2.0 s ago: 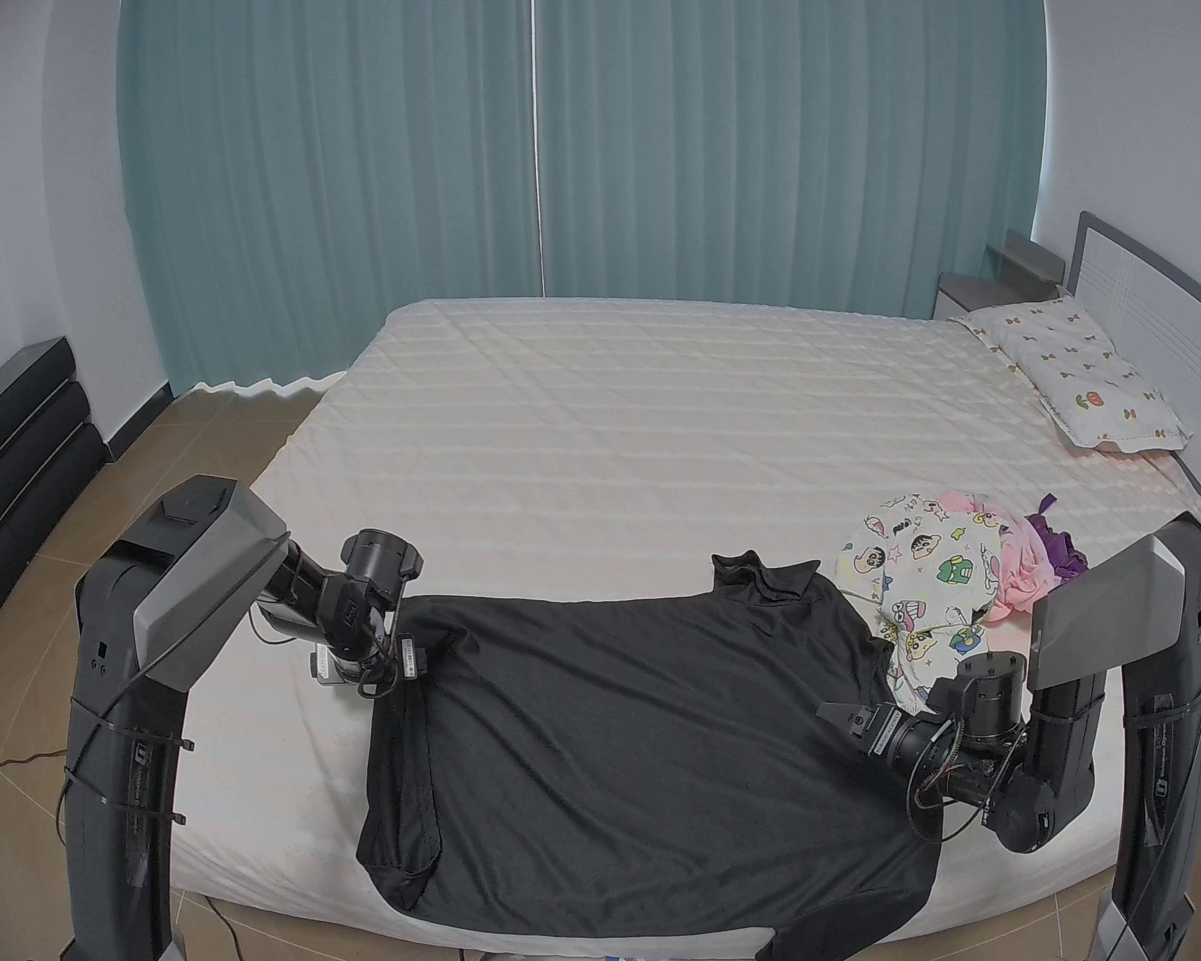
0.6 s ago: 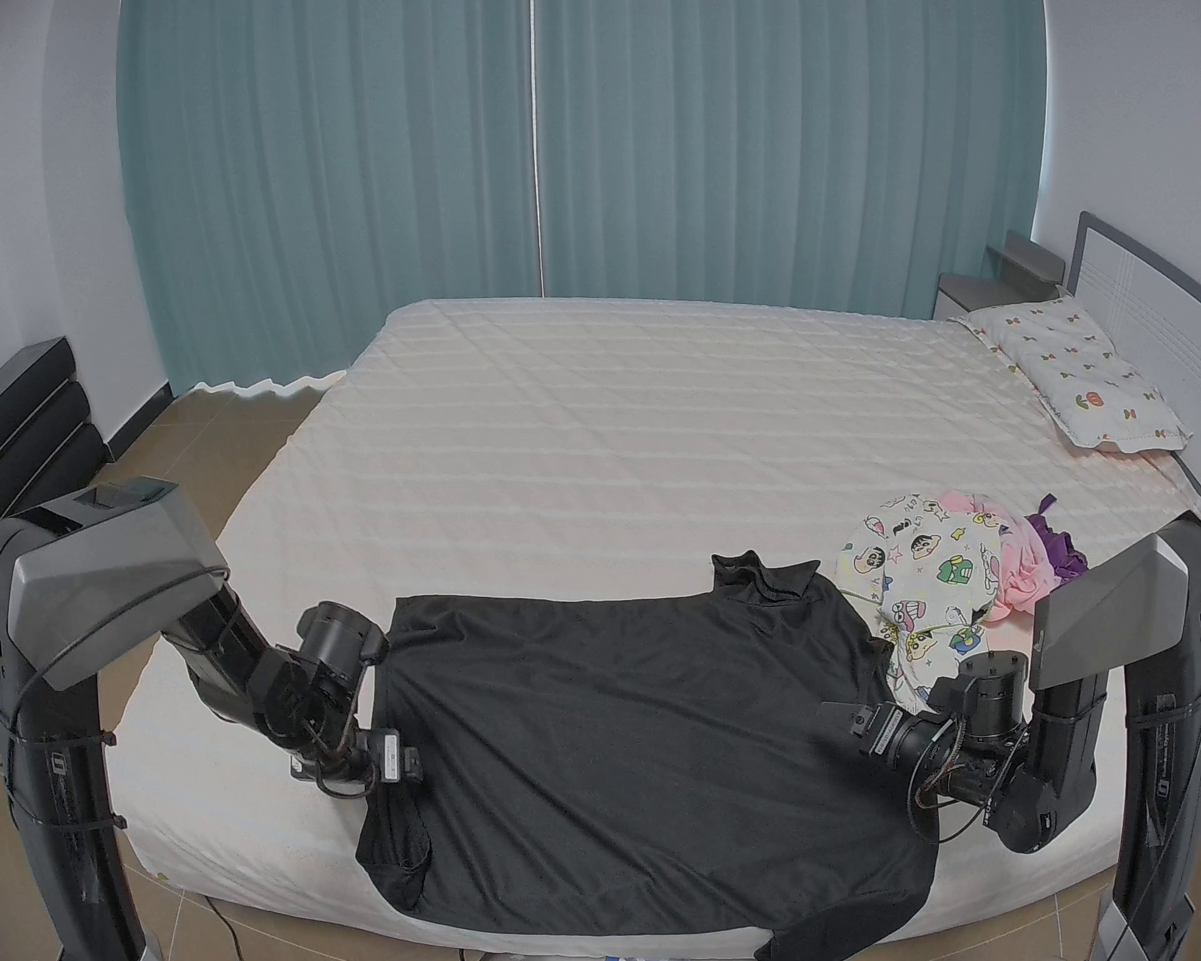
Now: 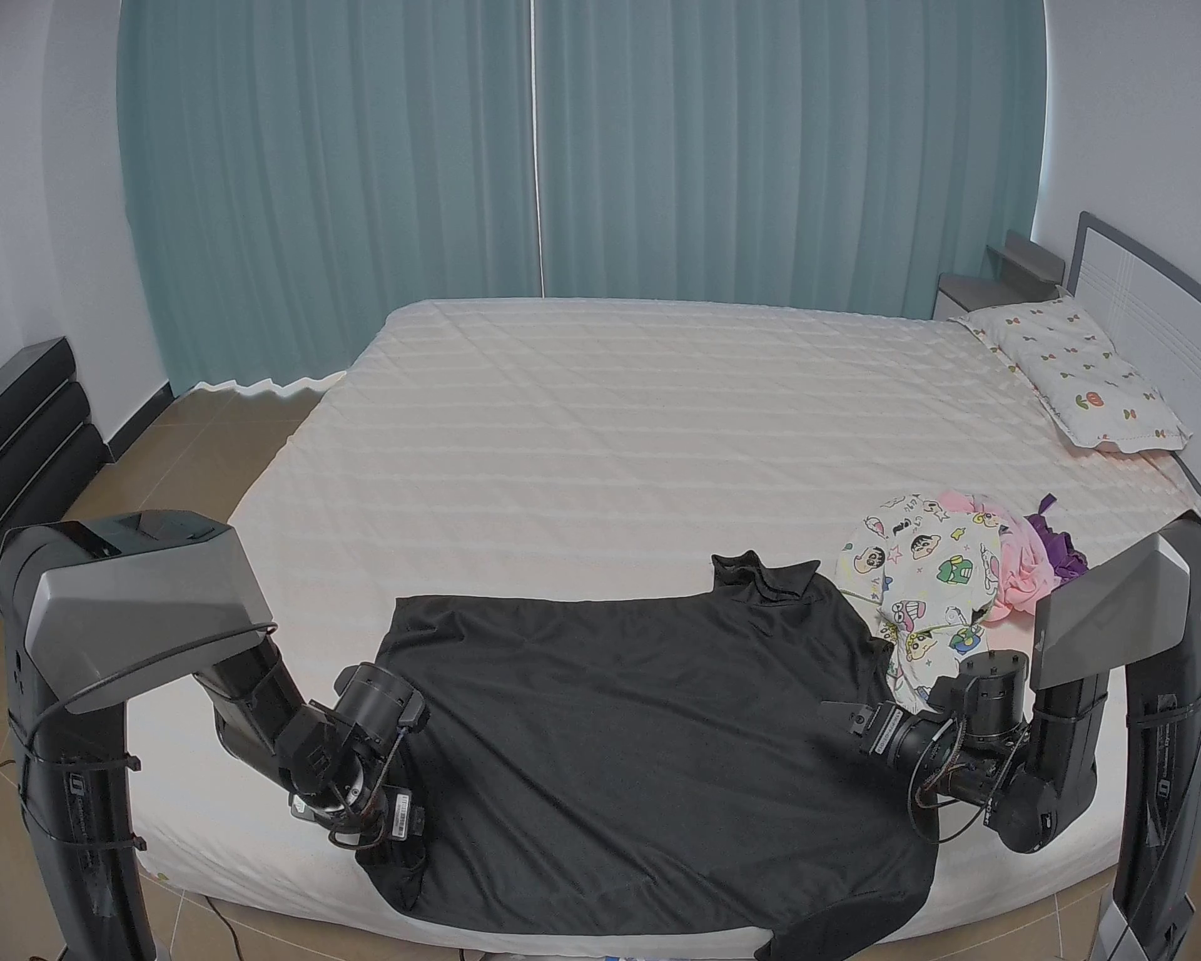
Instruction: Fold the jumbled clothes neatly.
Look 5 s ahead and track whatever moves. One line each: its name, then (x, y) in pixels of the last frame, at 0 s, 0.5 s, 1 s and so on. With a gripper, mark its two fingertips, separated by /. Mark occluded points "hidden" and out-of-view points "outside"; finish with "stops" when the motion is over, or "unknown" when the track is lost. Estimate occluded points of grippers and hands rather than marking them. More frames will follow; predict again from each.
robot's left gripper: (319, 809)/(406, 829) (251, 834)/(337, 855) (235, 836)/(320, 852) (308, 762)/(379, 721) (372, 721)/(428, 657) (381, 736)/(435, 672) stops
robot's right gripper: (825, 702)/(878, 733) (825, 702)/(878, 733) (826, 698)/(879, 729) (806, 613)/(858, 649) (774, 536)/(830, 578) (781, 534)/(832, 580) (783, 541)/(807, 570) (823, 506)/(825, 509) (802, 516)/(840, 570) (770, 526)/(812, 580) (784, 569)/(792, 579)

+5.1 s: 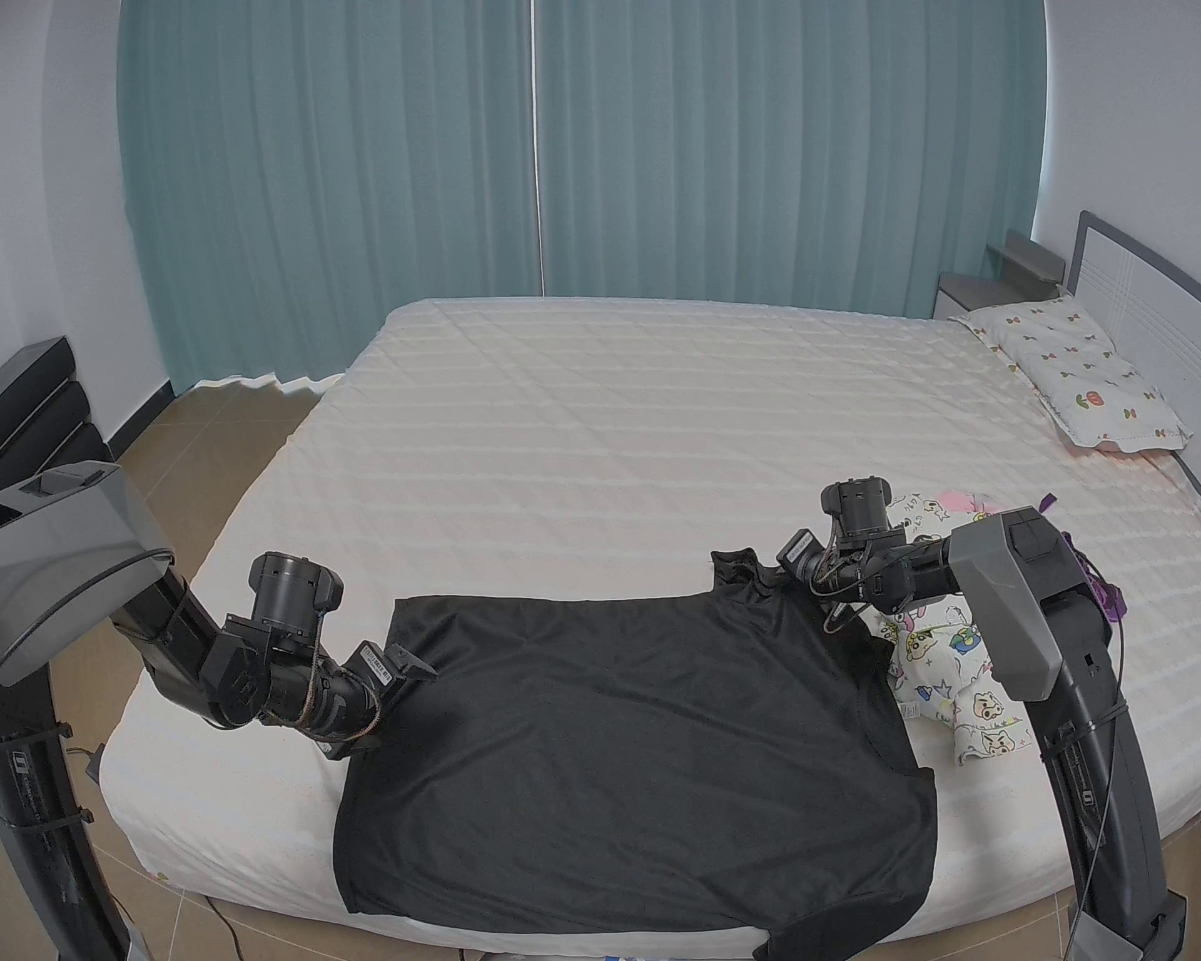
black T-shirt: (647, 764) (647, 760) (647, 760) (647, 760) (649, 758) (649, 758) (649, 758) (649, 755) (649, 739) (647, 721) (647, 721)
robot's left gripper: (381, 739)/(435, 676) (380, 740)/(434, 677) (380, 739)/(434, 677) (380, 739)/(434, 677) (380, 739)/(434, 677) (381, 740)/(435, 677) (381, 741)/(435, 677) (378, 744)/(432, 681) (360, 803)/(418, 746) (326, 853)/(399, 821) (335, 828)/(412, 813)
robot's right gripper: (791, 559)/(794, 562) (805, 530)/(811, 538) (807, 497)/(842, 550) (803, 522)/(840, 573) (825, 523)/(827, 525) (826, 498)/(831, 505) (814, 474)/(852, 521) (831, 529)/(874, 579) (873, 620)/(916, 669) (891, 689)/(933, 738) (891, 695)/(934, 743)

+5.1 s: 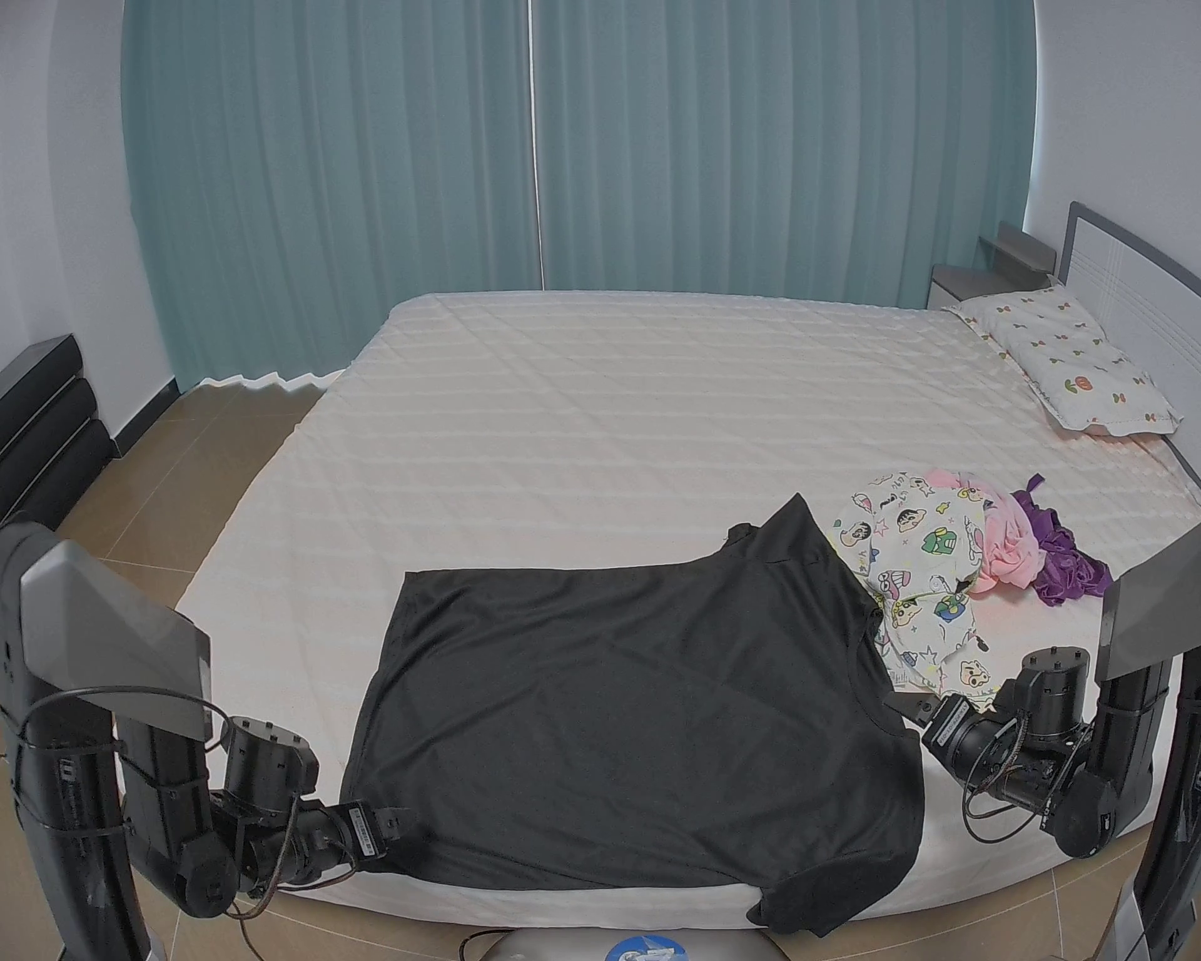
black T-shirt: (647, 721) (647, 721) (647, 721) (648, 720) (649, 719) (653, 713) (661, 692) (662, 678) stops
robot's left gripper: (333, 834)/(410, 821) (333, 860)/(412, 854) (341, 848)/(421, 848) (365, 858)/(370, 858) (367, 819)/(372, 819) (370, 804)/(375, 803) (368, 780)/(372, 778) stops
robot's right gripper: (891, 695)/(934, 743) (893, 692)/(935, 740) (896, 684)/(937, 733) (891, 701)/(934, 747) (892, 751)/(942, 782) (895, 759)/(900, 761) (908, 669)/(910, 670) (868, 634)/(909, 660) (883, 716)/(931, 745) (844, 823)/(907, 836) (830, 839)/(884, 848)

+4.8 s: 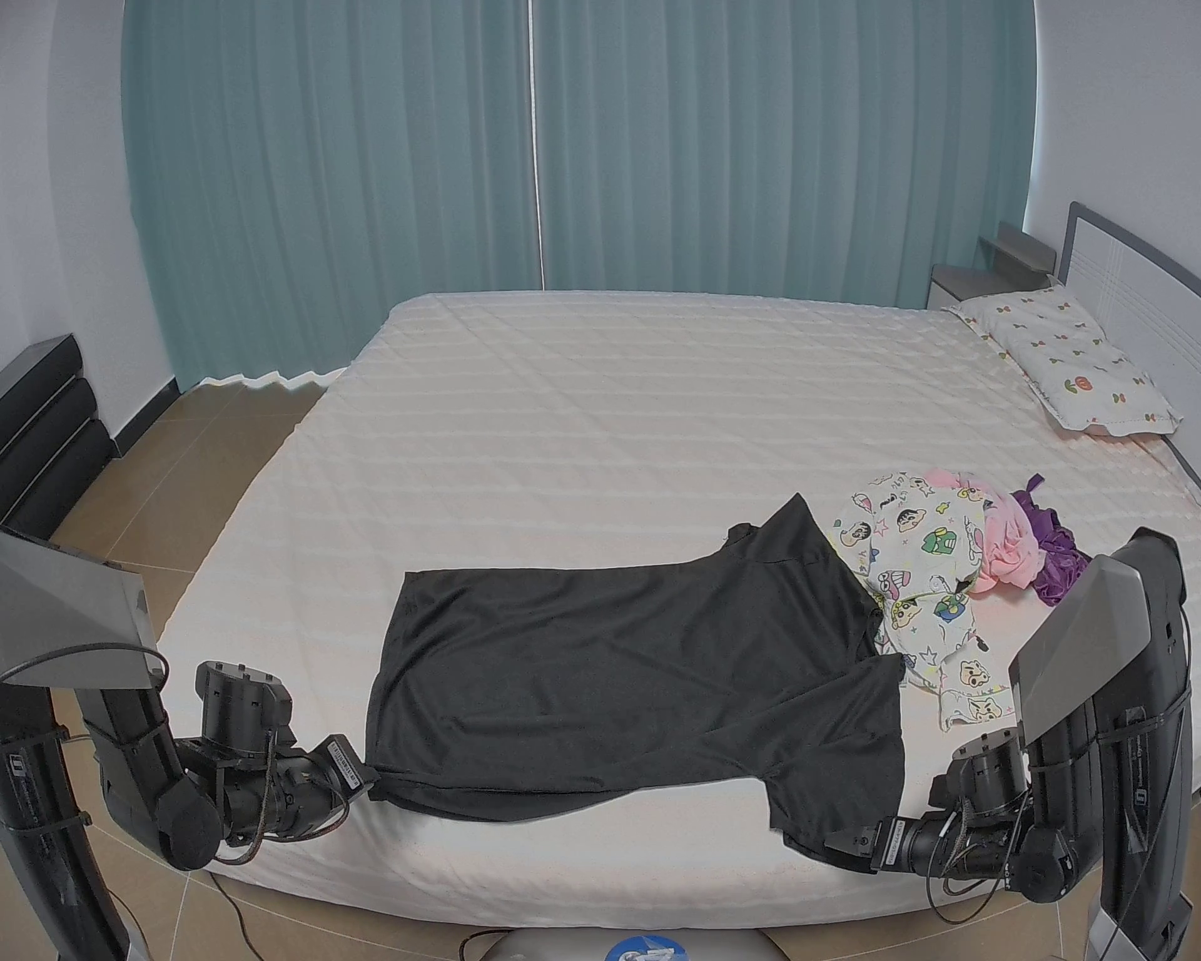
black T-shirt: (662, 678) (663, 679) (663, 688) (659, 705) (654, 723) (650, 743) (648, 753) (651, 724) (651, 713) stops
robot's left gripper: (374, 778)/(377, 775) (374, 779)/(377, 776) (371, 786)/(375, 784) (348, 806)/(353, 806) (332, 842)/(337, 841) (326, 875)/(331, 875) (323, 900)/(328, 901) (328, 826)/(332, 825) (333, 763)/(337, 762) (359, 740)/(363, 739) (370, 739)/(380, 735)
robot's right gripper: (829, 837)/(894, 847) (867, 854)/(870, 855) (927, 860)/(930, 860) (967, 860)/(970, 861) (973, 882)/(977, 882) (988, 895)/(992, 895) (998, 893)/(1001, 893) (1002, 800)/(1005, 801) (983, 727)/(986, 728) (937, 681)/(940, 682) (908, 680)/(912, 681)

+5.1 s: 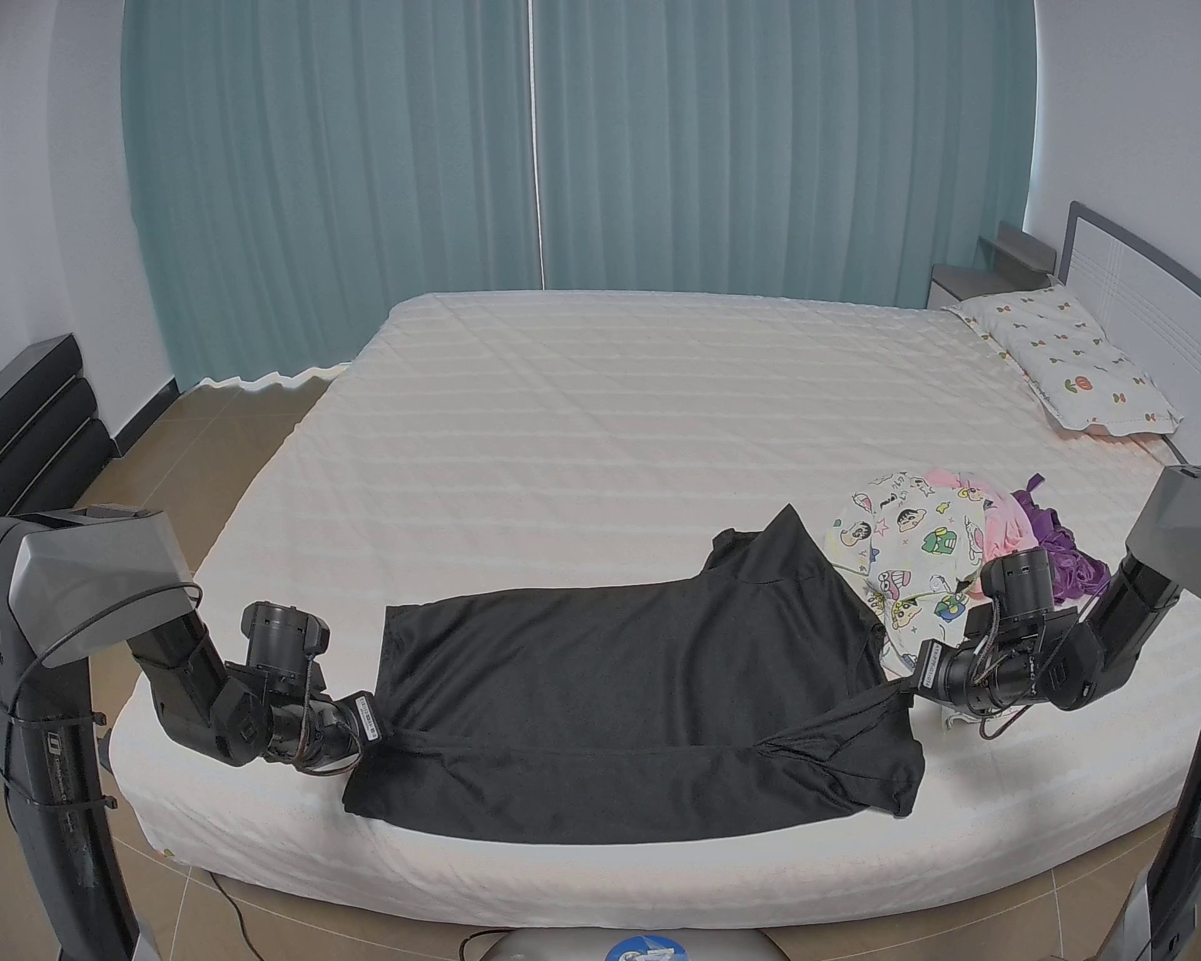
robot's left gripper: (361, 740)/(396, 725) (340, 746)/(400, 702) (332, 746)/(382, 687) stops
robot's right gripper: (900, 678)/(911, 683) (878, 644)/(923, 702) (843, 659)/(890, 716) (834, 679)/(884, 733) (862, 705)/(865, 708) (846, 678)/(892, 722) (837, 669)/(882, 713) (865, 694)/(868, 697) (854, 658)/(904, 707) (857, 674)/(885, 701) (878, 686)/(881, 688)

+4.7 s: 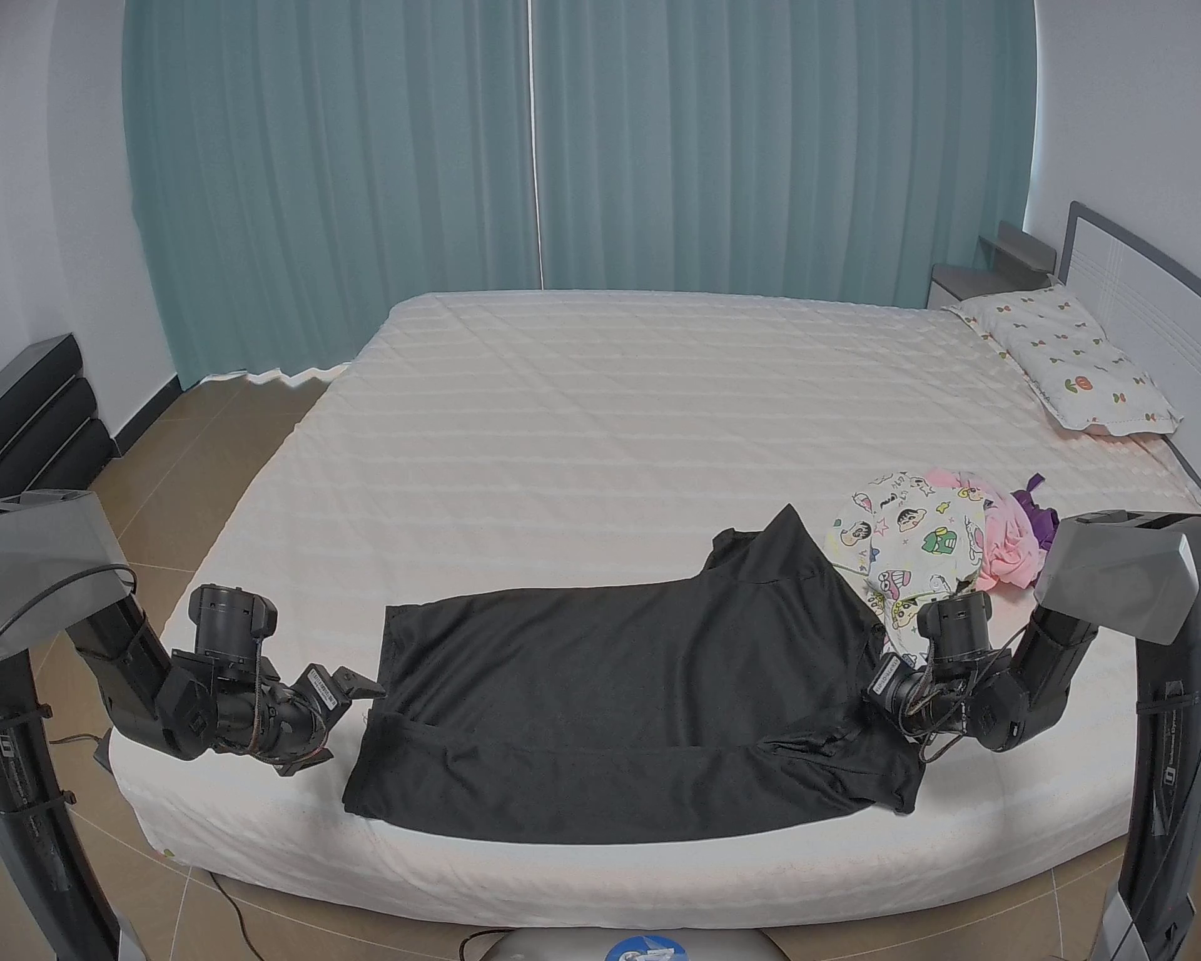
robot's right gripper: (870, 691)/(873, 694) (886, 681)/(894, 687) (866, 648)/(916, 696) (874, 677)/(885, 687) (891, 691)/(894, 693) (857, 641)/(906, 693) (796, 674)/(845, 732) (777, 692)/(831, 746) (802, 722)/(805, 725) (807, 703)/(811, 706) (759, 745)/(792, 758)

